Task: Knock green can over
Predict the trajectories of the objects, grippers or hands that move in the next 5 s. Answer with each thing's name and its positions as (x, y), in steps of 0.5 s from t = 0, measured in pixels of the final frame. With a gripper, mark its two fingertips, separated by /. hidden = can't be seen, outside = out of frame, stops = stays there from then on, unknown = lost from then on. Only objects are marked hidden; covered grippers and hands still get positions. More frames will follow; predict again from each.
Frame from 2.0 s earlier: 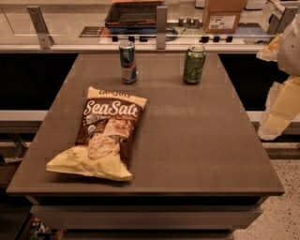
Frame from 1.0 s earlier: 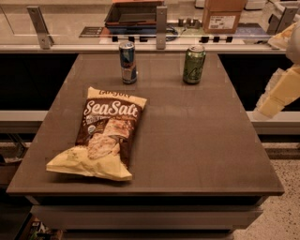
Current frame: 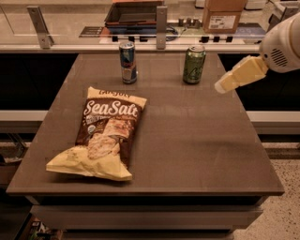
robot gripper with yellow fingers: (218, 88)/(267, 35) (207, 86)/(256, 40) (202, 83)/(249, 41) (196, 76)/(242, 39) (192, 70)/(235, 37) (187, 68)/(229, 39) (183, 68)/(227, 42) (178, 64)/(221, 40) (173, 64)/(214, 44) (172, 67)/(206, 51) (175, 65)/(193, 55)

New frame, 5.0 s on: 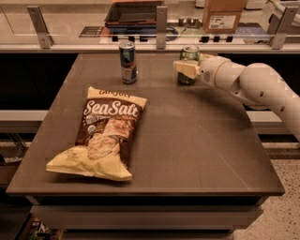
green soda can: (188, 65) (188, 65) (187, 65) (188, 63) (192, 56) (196, 53) (199, 55) (202, 60) (205, 65) (208, 66) (206, 67)
robot gripper with yellow fingers: (175, 65)/(193, 55) (176, 64)/(192, 55) (175, 64)/(190, 55) (177, 62)/(192, 53) (180, 57)/(196, 46) (184, 54)/(199, 43) (186, 56)/(201, 45) (188, 63)/(203, 52) (191, 68)/(206, 57) (194, 71)/(208, 59) (192, 72)/(205, 60)

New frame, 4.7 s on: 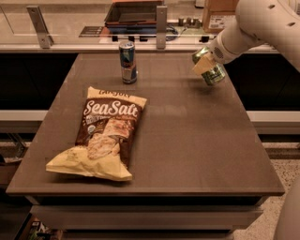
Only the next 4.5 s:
green soda can: (209, 66) (204, 68) (200, 69) (197, 70) (192, 72) (189, 71) (187, 71) (187, 72) (186, 72) (185, 73)
robot gripper with yellow fingers: (195, 71)/(208, 59) (190, 73)/(204, 61) (187, 74)/(200, 63) (184, 76)/(197, 64) (179, 77)/(192, 66) (175, 77)/(189, 65) (174, 77)/(187, 65) (174, 78)/(188, 65) (171, 80)/(190, 64) (169, 83)/(192, 63)

